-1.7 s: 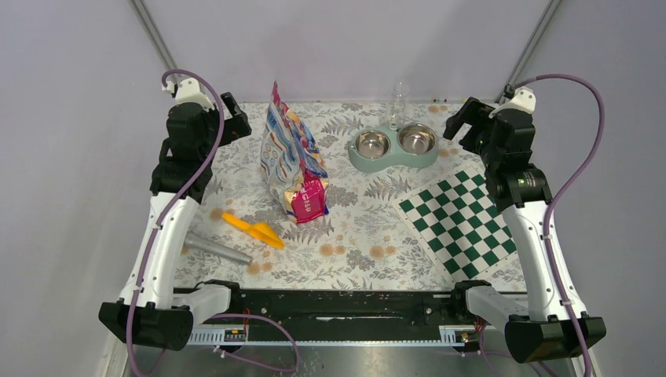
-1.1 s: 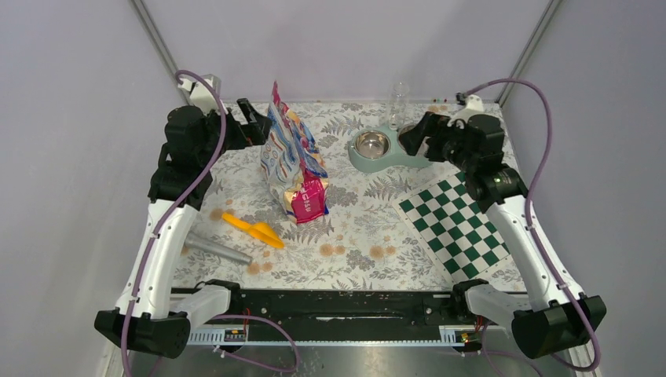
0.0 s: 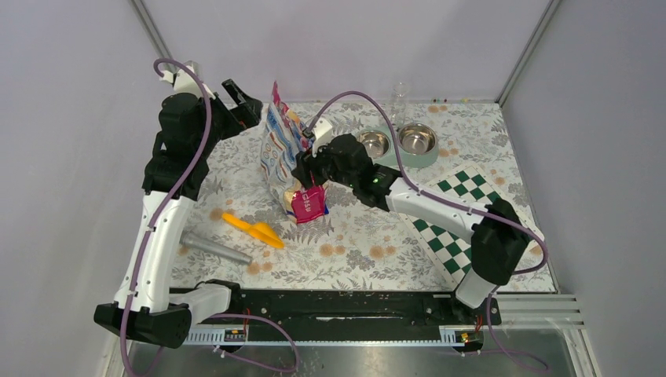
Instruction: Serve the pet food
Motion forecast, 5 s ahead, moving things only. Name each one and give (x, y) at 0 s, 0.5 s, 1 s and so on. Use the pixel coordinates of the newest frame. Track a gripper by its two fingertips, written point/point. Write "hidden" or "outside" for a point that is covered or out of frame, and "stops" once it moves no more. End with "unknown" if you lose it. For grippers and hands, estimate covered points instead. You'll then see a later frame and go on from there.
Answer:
colorful pet food bag: (293, 162) (305, 172) (317, 185) (323, 192) (323, 191) (331, 193) stops
robot's left gripper: (230, 114)/(260, 102) (220, 115)/(250, 101) (230, 146)/(257, 130) (256, 186)/(277, 171) (276, 198)/(284, 193) (296, 196)/(303, 192) (287, 188)/(298, 183) (264, 157)/(291, 149) (269, 155)/(295, 148) stops
robot's right gripper: (293, 172)/(305, 161) (313, 168)/(313, 168) (341, 200)/(346, 194) (362, 183)/(392, 168) (357, 167)/(383, 171) (334, 191)/(352, 199) (345, 191)/(367, 198) (350, 164)/(363, 164) (342, 178)/(354, 179) (346, 184)/(351, 184) (340, 183)/(347, 182)

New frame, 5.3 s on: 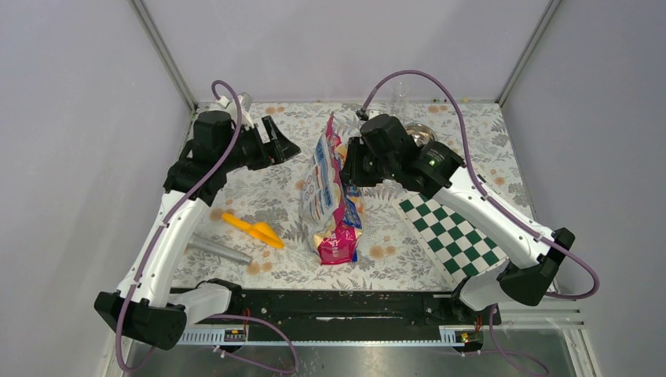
robot's left gripper: (279, 155)/(300, 149) (310, 166)/(325, 160) (326, 170)/(333, 166) (333, 173)/(336, 171) (333, 170)/(333, 170) (328, 171)/(329, 171) (323, 169)/(329, 168) (329, 173)/(339, 172) (325, 167)/(325, 167) (293, 159)/(293, 159) (289, 151)/(313, 150)
robot's right gripper: (339, 178)/(344, 178) (335, 179)/(335, 179) (335, 180)/(335, 180) (333, 181)/(333, 181) (335, 180)/(335, 180) (345, 178)/(345, 178) (344, 179)/(344, 179) (341, 175)/(344, 175) (344, 173)/(344, 173) (357, 165)/(358, 165) (339, 155)/(365, 150)

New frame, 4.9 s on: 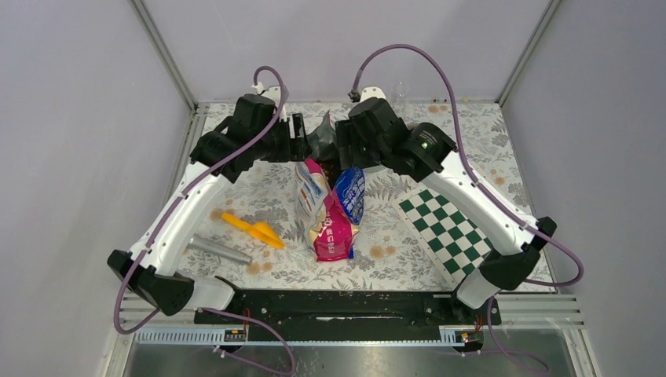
colorful pet food bag: (330, 190) (326, 186) (303, 177) (300, 177) stops
orange plastic scoop: (255, 230) (255, 230) (255, 230) (255, 230) (255, 230) (255, 230) (255, 230) (242, 193) (231, 154) (267, 159) (285, 156)
robot's left gripper: (288, 151)/(311, 151) (296, 146)/(298, 145) (264, 140)/(265, 140) (229, 135)/(258, 125) (204, 199)/(230, 177) (226, 232)/(242, 207) (233, 228)/(239, 219) (219, 179)/(223, 174) (210, 116)/(216, 113) (266, 120)/(271, 123) (280, 117)/(284, 119)
robot's right gripper: (341, 157)/(367, 152) (346, 150)/(346, 150) (326, 139)/(326, 139) (304, 128)/(332, 121) (339, 145)/(371, 139) (351, 159)/(382, 154) (360, 158)/(391, 155) (355, 160)/(386, 156) (326, 163)/(352, 152) (289, 163)/(308, 143) (268, 149)/(286, 135)

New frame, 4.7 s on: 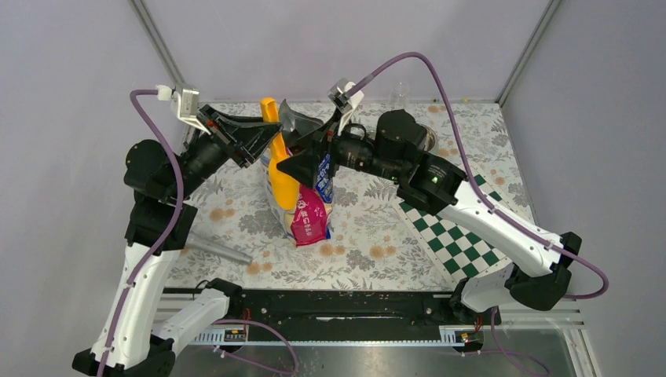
orange plastic scoop: (280, 159) (290, 153) (302, 143) (322, 124) (312, 121) (301, 111) (301, 112) (306, 119) (307, 122) (306, 126) (306, 130)
robot's left gripper: (276, 119)/(280, 121) (278, 115)/(285, 118) (265, 116)/(286, 122) (318, 138)/(322, 144) (324, 145)/(324, 145) (301, 128)/(302, 129) (306, 138)/(307, 139) (306, 141)/(307, 142) (305, 144)/(305, 145) (302, 151)/(302, 152) (303, 152)/(303, 153)
robot's right gripper: (277, 163)/(297, 141) (272, 142)/(277, 139) (293, 125)/(301, 121) (307, 107)/(314, 104) (300, 110)/(310, 105) (319, 117)/(344, 110) (295, 104)/(320, 100) (294, 118)/(314, 115) (297, 118)/(319, 117) (298, 123)/(313, 122) (298, 125)/(308, 125)

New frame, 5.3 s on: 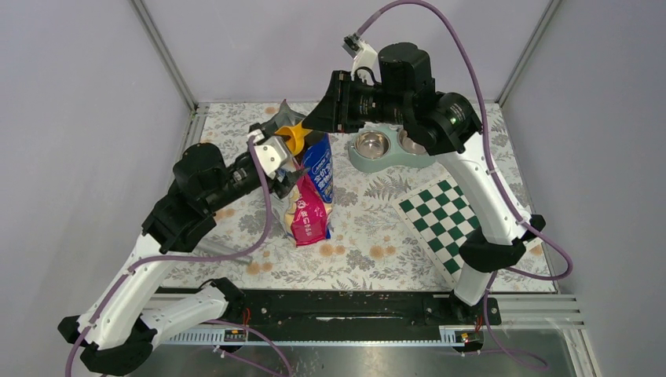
colorful pet food bag: (297, 176) (297, 176) (297, 176) (291, 175) (277, 173) (257, 168) (248, 168) (247, 167) (256, 166) (279, 166) (307, 176)
orange plastic scoop: (305, 130) (342, 117) (361, 120) (364, 125) (369, 122) (366, 123) (361, 125) (357, 132) (356, 135) (357, 134) (352, 145)
robot's left gripper: (292, 138)/(310, 166) (241, 114)/(281, 121) (240, 135)/(274, 129) (256, 142)/(276, 138) (248, 139)/(249, 139) (223, 125)/(223, 125) (211, 117)/(232, 107) (198, 132)/(212, 127) (210, 131)/(210, 131) (267, 124)/(267, 124) (309, 132)/(309, 132)
robot's right gripper: (303, 123)/(309, 123) (350, 109)/(358, 108) (366, 118)/(374, 117) (371, 121)/(380, 119) (375, 119)/(384, 118) (369, 118)/(377, 117) (365, 120)/(373, 119) (361, 126)/(369, 125) (360, 131)/(368, 129) (365, 127)/(373, 126) (356, 134)/(363, 135)

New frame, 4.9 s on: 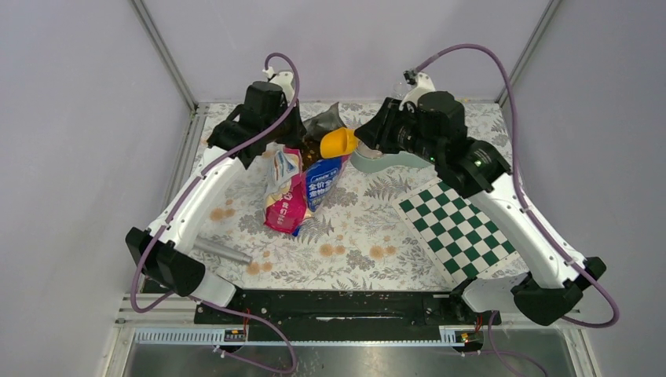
colorful pet food bag: (304, 174) (330, 189) (339, 200) (327, 196) (316, 191) (310, 185) (307, 183) (308, 183) (305, 183) (300, 182) (293, 181)
orange plastic scoop: (349, 141) (380, 178) (385, 192) (365, 191) (352, 183) (347, 169) (348, 165) (356, 162) (347, 160) (353, 151) (368, 139)
robot's left gripper: (307, 132)/(307, 132) (347, 158)/(347, 158) (369, 178)/(370, 178) (357, 166)/(357, 166) (340, 158)/(341, 158) (320, 147)/(320, 147) (315, 146)/(316, 146) (321, 149)/(321, 149) (317, 146)/(317, 146) (285, 138)/(285, 138) (274, 138)/(275, 138)
robot's right gripper: (357, 131)/(364, 131) (383, 175)/(389, 176) (383, 192)/(389, 194) (366, 184)/(372, 187) (351, 179)/(355, 182) (360, 161)/(362, 165) (369, 156)/(372, 160) (373, 154)/(378, 154) (366, 152)/(369, 154) (370, 143)/(371, 147) (387, 119)/(388, 123)

